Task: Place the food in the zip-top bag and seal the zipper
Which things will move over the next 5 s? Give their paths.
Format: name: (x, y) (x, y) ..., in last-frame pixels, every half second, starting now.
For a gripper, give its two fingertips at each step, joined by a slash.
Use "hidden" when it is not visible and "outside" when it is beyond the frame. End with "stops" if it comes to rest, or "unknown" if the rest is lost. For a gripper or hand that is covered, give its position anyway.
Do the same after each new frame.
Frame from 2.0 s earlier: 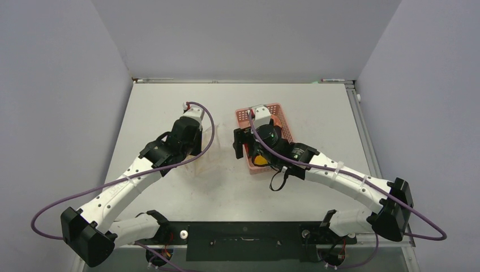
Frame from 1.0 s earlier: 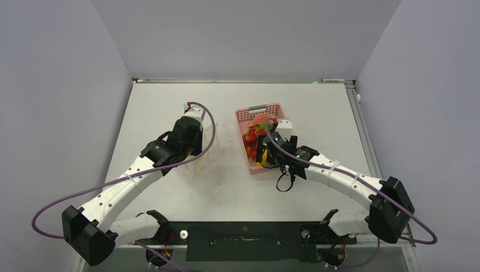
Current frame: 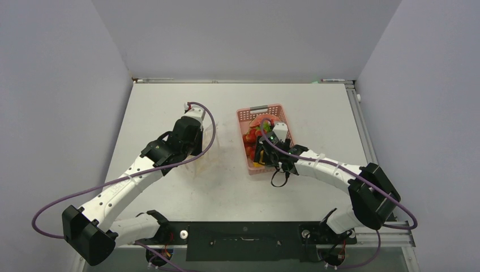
yellow bell pepper: (262, 159) (265, 158) (268, 153) (248, 149) (227, 147) (217, 149) (207, 154) (198, 155) (193, 156) stops
robot's right gripper: (258, 156)/(274, 157) (264, 152)/(278, 153) (266, 145)/(281, 146) (245, 139)/(259, 138) (225, 140)/(239, 137) (213, 142)/(226, 139) (202, 147)/(216, 145) (198, 152)/(217, 148) (203, 146)/(224, 142) (230, 138)/(251, 137) (261, 139)/(283, 139)

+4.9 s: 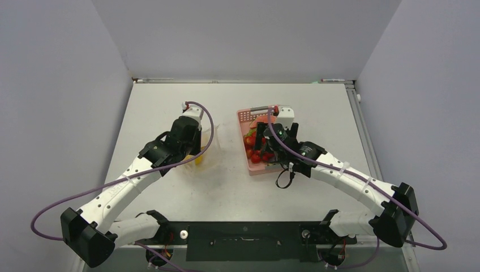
round green vegetable: hidden (280, 159) (280, 159) (279, 158) (279, 158) (278, 155) (276, 147) (255, 142) (229, 144) (210, 154) (203, 159)
robot's right gripper: (258, 139)/(281, 139) (279, 142)/(298, 143) (282, 150)/(297, 150) (278, 155)/(294, 154) (278, 158)/(294, 156) (280, 156)/(294, 155) (276, 141)/(291, 140) (251, 141)/(265, 139) (225, 143)/(237, 140) (204, 150)/(216, 146) (200, 156)/(215, 151)

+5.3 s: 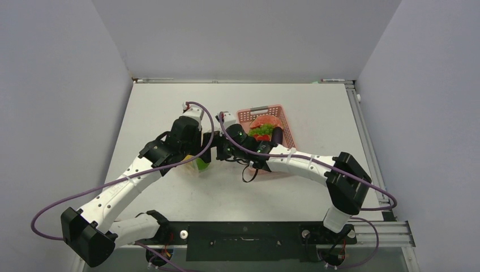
clear zip-top bag: (200, 150) (200, 150) (200, 150) (200, 150) (200, 147) (204, 139) (204, 137) (206, 147) (214, 145) (222, 152) (220, 147)
yellow bell pepper: (191, 156) (191, 156) (191, 156) (191, 156) (193, 153) (205, 145) (208, 138) (203, 147) (216, 147) (222, 151) (226, 149)
round green vegetable: (201, 162) (202, 162) (202, 162) (202, 162) (203, 157) (208, 148) (210, 152) (208, 165) (220, 163) (229, 164) (228, 163)
robot's left gripper: (198, 143)/(199, 143) (198, 143)/(199, 143) (198, 143)/(199, 143) (198, 143)/(199, 143) (196, 142)/(197, 142) (190, 138)/(191, 138) (180, 134)/(181, 134) (189, 141)/(190, 141) (187, 135)/(188, 135) (198, 155)/(199, 155) (194, 129)/(195, 129)
robot's right gripper: (198, 155)/(217, 149) (209, 147)/(228, 142) (216, 152)/(232, 148) (219, 158)/(223, 157) (217, 148)/(219, 148) (217, 129)/(219, 129) (217, 120)/(219, 119) (227, 139)/(229, 138) (224, 121)/(226, 121) (231, 143)/(233, 142) (227, 125)/(229, 125)

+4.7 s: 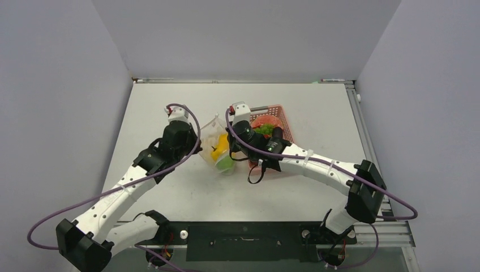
clear zip-top bag: (218, 144) (220, 149) (213, 145) (208, 140) (202, 141) (198, 145) stops
yellow bell pepper: (221, 148) (229, 150) (219, 146) (214, 143) (201, 141) (192, 144) (192, 145) stops
round green vegetable: (225, 162) (230, 164) (220, 164) (214, 162) (203, 163) (196, 166) (195, 167) stops
robot's left gripper: (199, 140)/(200, 140) (195, 142)/(195, 142) (193, 140)/(194, 140) (187, 134)/(187, 134) (180, 129)/(181, 129) (176, 133)/(177, 133) (179, 135)/(180, 135) stops
robot's right gripper: (229, 137)/(231, 137) (227, 129)/(228, 128) (225, 137)/(227, 137) (226, 124)/(228, 124) (221, 129)/(223, 129) (218, 134)/(219, 134) (215, 135)/(221, 134) (221, 126)/(235, 122) (251, 122)/(267, 120) (259, 129)/(275, 128) (263, 133)/(279, 134)

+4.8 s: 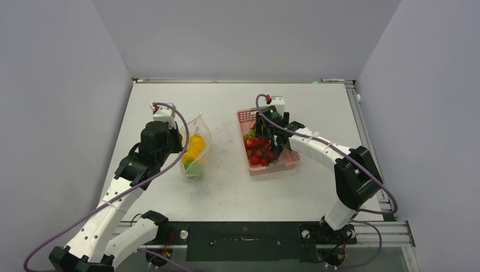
dark purple eggplant: (277, 142) (277, 142) (277, 142) (277, 142) (277, 142) (278, 139) (272, 129) (250, 118) (226, 115) (206, 117) (202, 126)
robot's right gripper: (261, 131)/(277, 131) (267, 135)/(283, 136) (270, 137)/(285, 138) (273, 140)/(288, 142) (276, 141)/(286, 143) (279, 134)/(289, 135) (271, 120)/(282, 121) (248, 108)/(260, 108) (220, 105)/(231, 104) (201, 109)/(212, 107) (196, 111)/(208, 109)

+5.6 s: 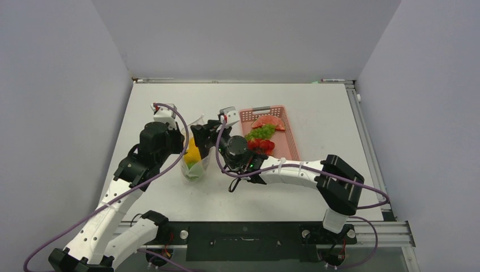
robot's right gripper: (192, 126)/(208, 120) (193, 125)/(211, 118) (195, 124)/(209, 119) (200, 135)/(209, 132) (205, 130)/(207, 129) (211, 125)/(213, 124) (207, 131)/(219, 127) (223, 124)/(238, 120) (249, 133)/(265, 130) (259, 154)/(274, 150) (258, 155)/(270, 152)

